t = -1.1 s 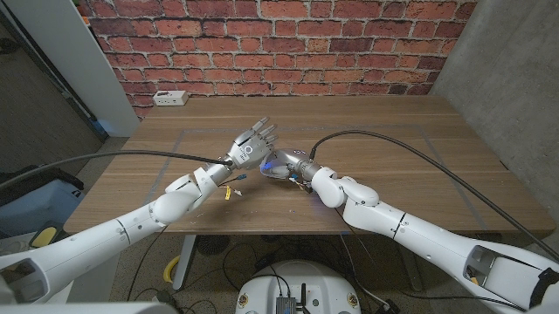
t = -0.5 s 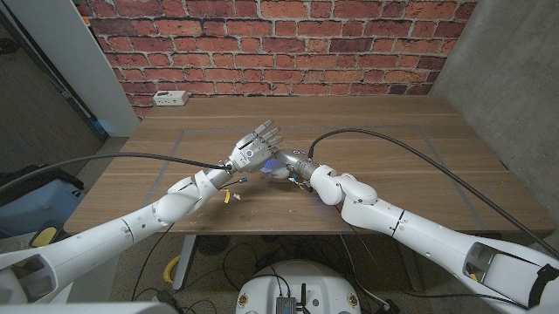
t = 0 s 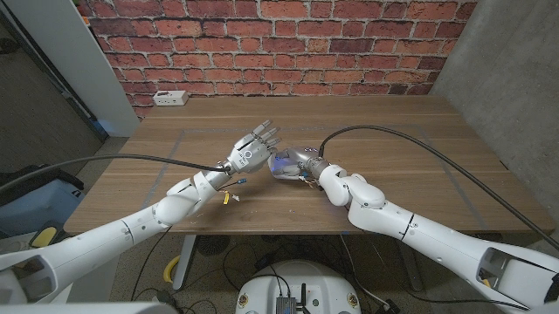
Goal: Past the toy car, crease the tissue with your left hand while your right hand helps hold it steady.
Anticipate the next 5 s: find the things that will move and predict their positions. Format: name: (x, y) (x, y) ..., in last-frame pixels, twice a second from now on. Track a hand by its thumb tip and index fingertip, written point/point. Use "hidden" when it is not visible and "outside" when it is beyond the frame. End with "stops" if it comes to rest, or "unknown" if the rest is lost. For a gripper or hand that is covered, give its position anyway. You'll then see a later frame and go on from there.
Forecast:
white tissue: (280, 165) (281, 165) (284, 165) (290, 167) (297, 172) (301, 177) stops
left hand: (271, 156)/(279, 141) (271, 155)/(279, 138) (276, 154)/(285, 140) (284, 157)/(296, 143) (293, 163)/(307, 150) (300, 170)/(317, 162) (302, 174)/(321, 167) (301, 171)/(321, 161) (288, 168)/(307, 155) (288, 164)/(300, 156) (290, 165)/(298, 160)
right hand: (273, 174)/(271, 160) (288, 174)/(291, 160) (306, 169)/(308, 156) (324, 162)/(326, 150) (337, 156)/(339, 143) (341, 154)/(344, 141) (341, 153)/(343, 140) (339, 150)/(342, 137) (335, 147)/(336, 135) (332, 142)/(334, 131) (332, 140)/(335, 129)

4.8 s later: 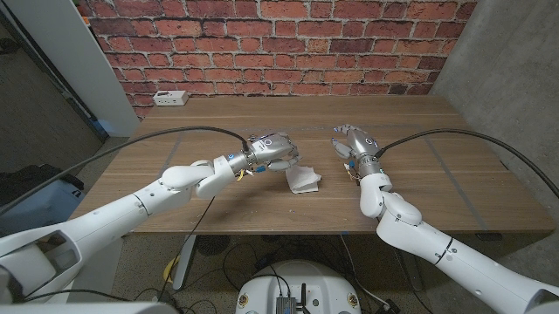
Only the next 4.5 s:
left hand: (290, 164)/(298, 159) (291, 166)/(298, 162) (291, 173)/(298, 169) (292, 178)/(298, 173) (293, 175)/(297, 169) (294, 166)/(295, 161) (294, 157)/(293, 153) (286, 140)/(290, 133) (274, 130)/(278, 120) (259, 125)/(260, 112)

